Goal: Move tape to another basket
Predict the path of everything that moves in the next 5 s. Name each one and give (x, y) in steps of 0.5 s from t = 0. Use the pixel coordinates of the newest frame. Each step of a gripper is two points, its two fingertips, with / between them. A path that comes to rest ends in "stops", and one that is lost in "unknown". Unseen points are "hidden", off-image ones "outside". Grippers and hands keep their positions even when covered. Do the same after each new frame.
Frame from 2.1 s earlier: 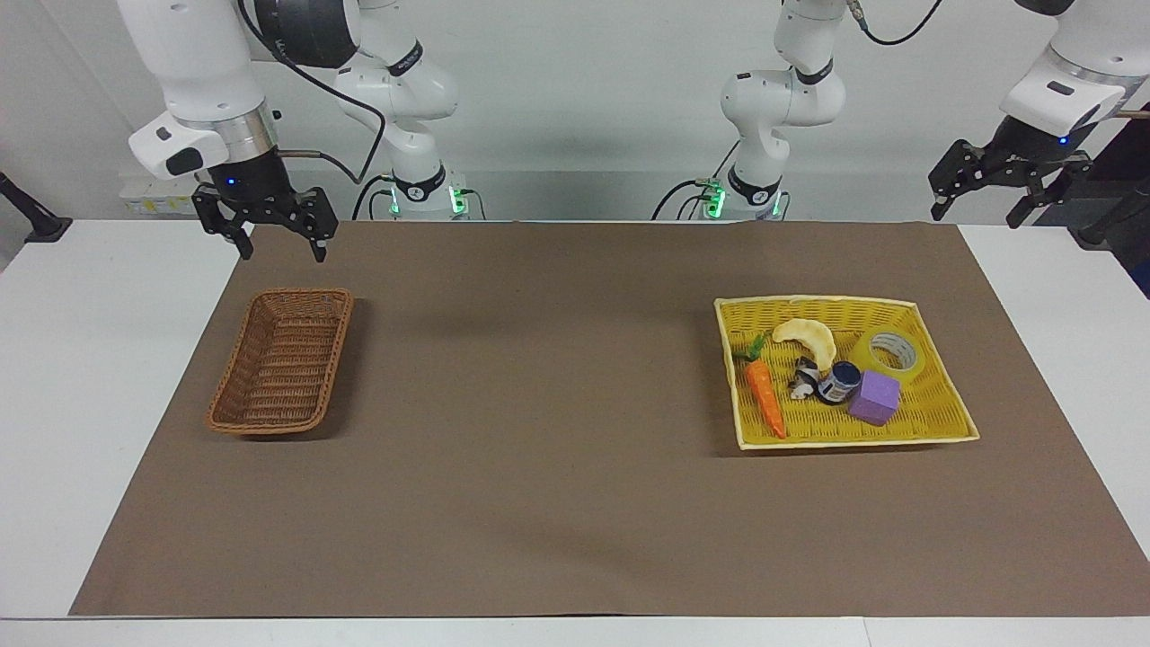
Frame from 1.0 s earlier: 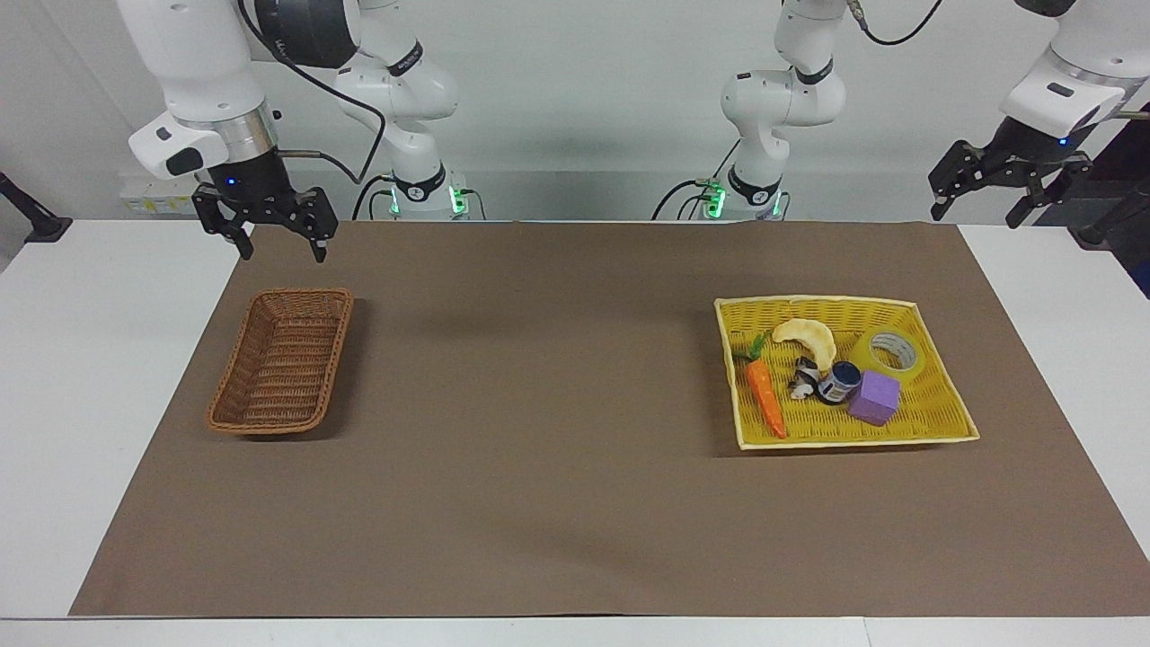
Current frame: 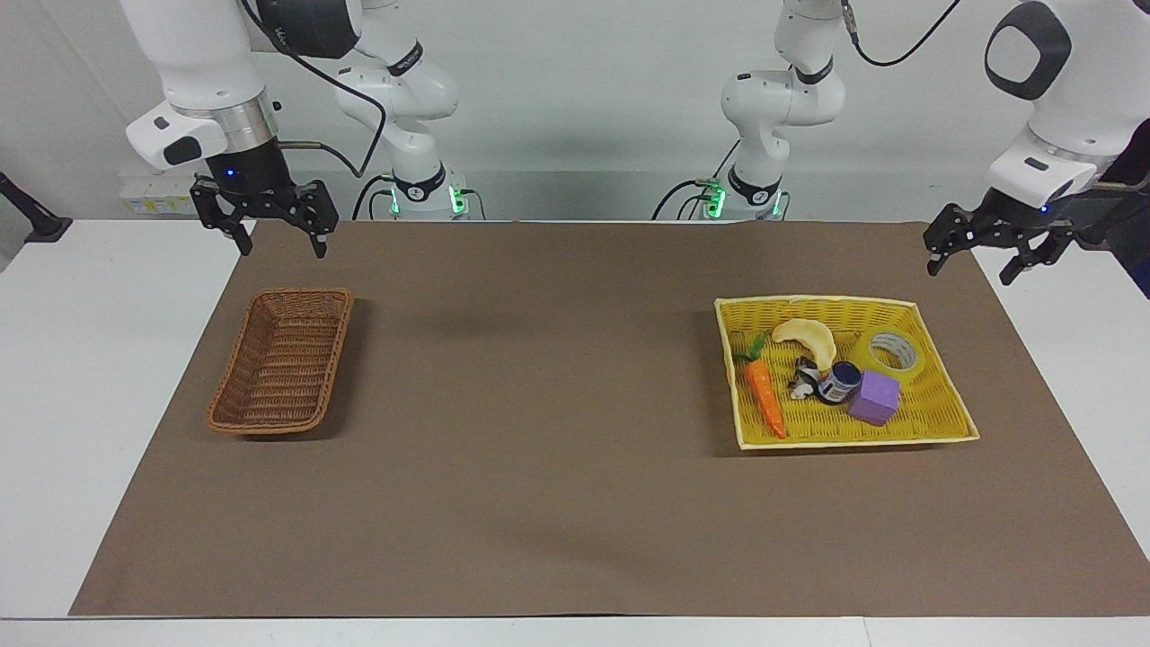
yellow tape roll: (888, 354) (888, 354) (888, 354) (888, 354) (888, 354) (888, 349) (877, 319) (726, 333) (641, 338) (564, 340) (550, 345)
robot's left gripper: (935, 282)/(1002, 291) (926, 318)/(986, 335) (903, 367)/(957, 388) (895, 371)/(930, 386) (898, 369)/(914, 376) (921, 352)/(933, 357) (844, 335)/(856, 339) (722, 343)/(733, 345) (608, 343)/(619, 344) (573, 344)/(585, 344) (572, 346)/(583, 346)
robot's right gripper: (251, 251)/(320, 253) (281, 255)/(346, 251) (338, 264)/(395, 248) (384, 292)/(433, 265) (434, 324)/(479, 294) (439, 322)/(483, 291) (437, 323)/(482, 291) (454, 325)/(499, 290) (511, 342)/(558, 309) (512, 367)/(557, 341) (532, 367)/(558, 354)

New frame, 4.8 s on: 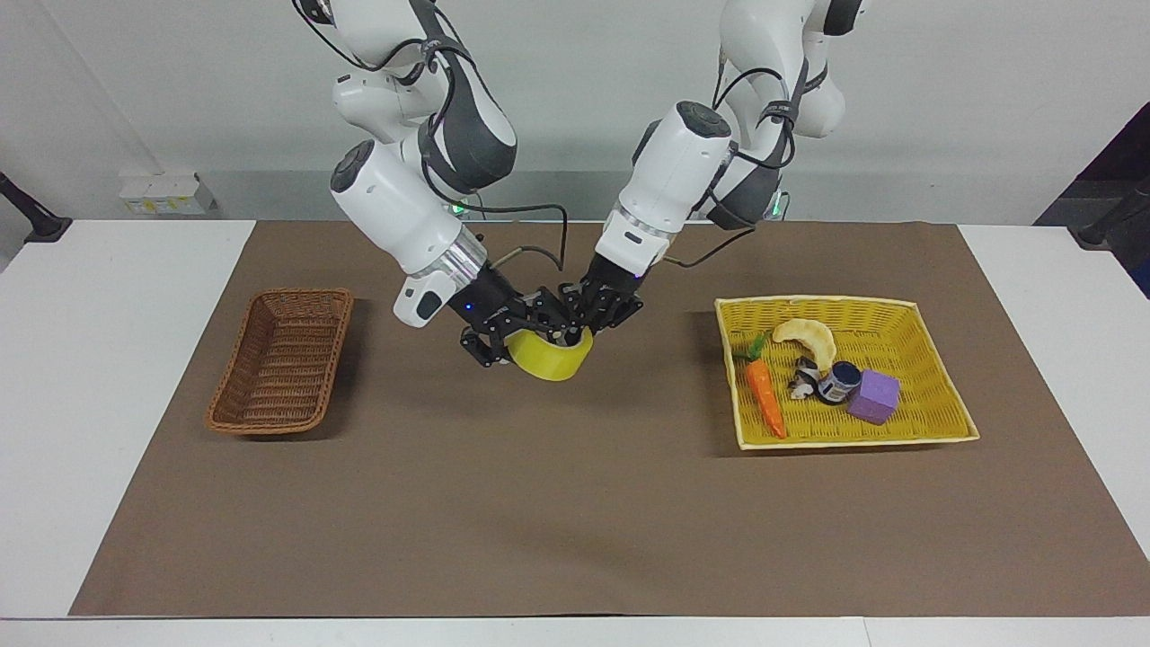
yellow tape roll: (550, 343) (550, 347) (553, 350) (537, 349) (490, 355) (454, 353) (326, 346) (293, 338) (286, 337) (276, 340) (271, 341)
robot's left gripper: (572, 346)/(583, 346) (562, 339)/(591, 341) (617, 301)/(668, 304) (736, 308)/(794, 313) (865, 311)/(932, 321) (906, 256)/(976, 264) (913, 245)/(984, 253) stops
robot's right gripper: (530, 367)/(559, 353) (533, 369)/(554, 360) (539, 362)/(539, 362) (526, 359)/(526, 359) (480, 362)/(480, 362) (387, 347)/(387, 347) (295, 352)/(295, 352) (258, 342)/(258, 342) (264, 341)/(286, 341) (234, 342)/(289, 343) (222, 340)/(285, 345)

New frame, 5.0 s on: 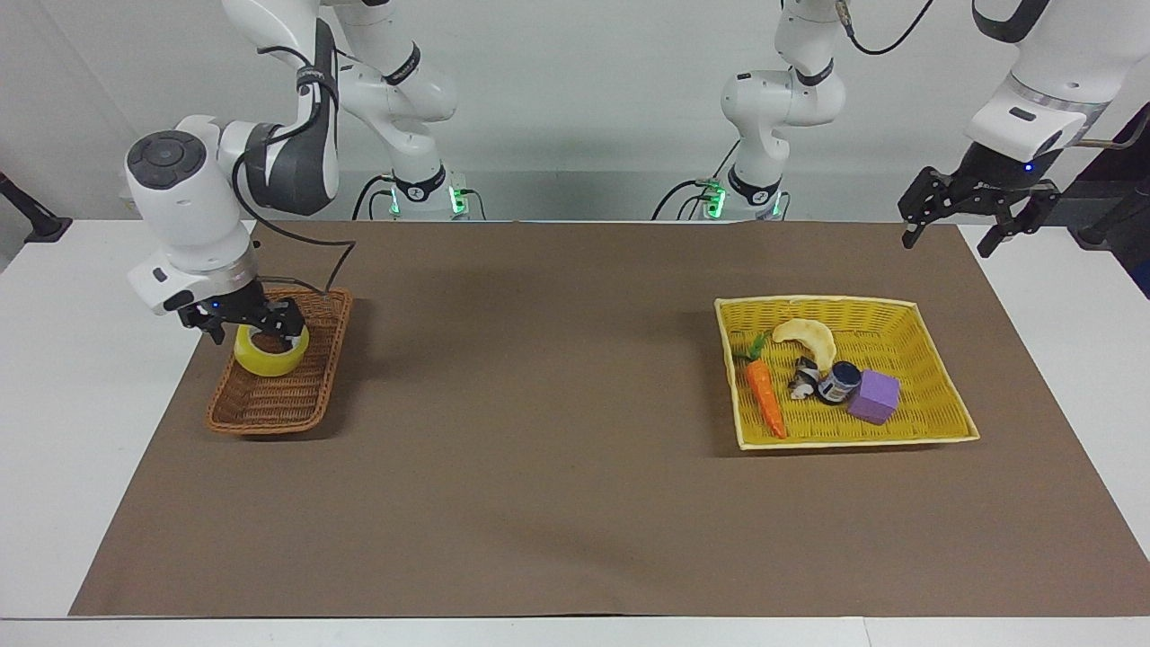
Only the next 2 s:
robot's right gripper: (222, 340)/(284, 344) (250, 320)/(316, 325) (273, 263)/(339, 263) (273, 247)/(336, 251) (280, 247)/(341, 251)

